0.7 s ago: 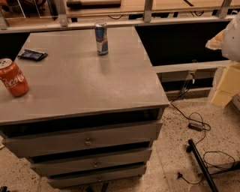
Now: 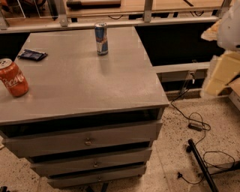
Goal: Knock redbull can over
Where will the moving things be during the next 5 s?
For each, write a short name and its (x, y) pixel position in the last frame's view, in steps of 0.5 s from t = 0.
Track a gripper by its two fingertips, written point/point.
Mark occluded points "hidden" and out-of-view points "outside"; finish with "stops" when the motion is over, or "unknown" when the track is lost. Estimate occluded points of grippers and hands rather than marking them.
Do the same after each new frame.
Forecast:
robot gripper with yellow fingers: (206, 96)/(202, 36) (187, 80)/(185, 26) (168, 64)/(169, 16) (150, 51)/(154, 9) (135, 43)/(144, 8) (119, 39)/(131, 10) (106, 39)/(117, 15) (98, 37)/(110, 15) (96, 38)/(107, 18) (97, 40)/(106, 21) (95, 38)/(102, 24)

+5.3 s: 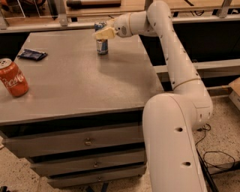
blue and silver Red Bull can: (101, 38) (100, 36) (94, 35) (91, 33) (93, 36) (93, 43) (88, 57) (86, 68) (87, 70) (85, 74) (85, 75)
robot gripper with yellow fingers: (94, 36)/(98, 27) (93, 34)/(97, 27) (86, 34)/(89, 26) (81, 37)/(84, 28) (84, 41)/(85, 31) (84, 49)/(85, 39) (80, 63)/(81, 53) (77, 74)/(78, 64) (78, 80)/(79, 69) (76, 85)/(79, 64) (76, 85)/(79, 60)

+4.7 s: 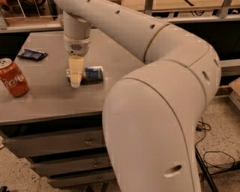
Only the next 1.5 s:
robot gripper with yellow fingers: (75, 86)/(79, 62) (76, 84)/(79, 59) (84, 81)/(86, 56) (92, 78)/(94, 53)

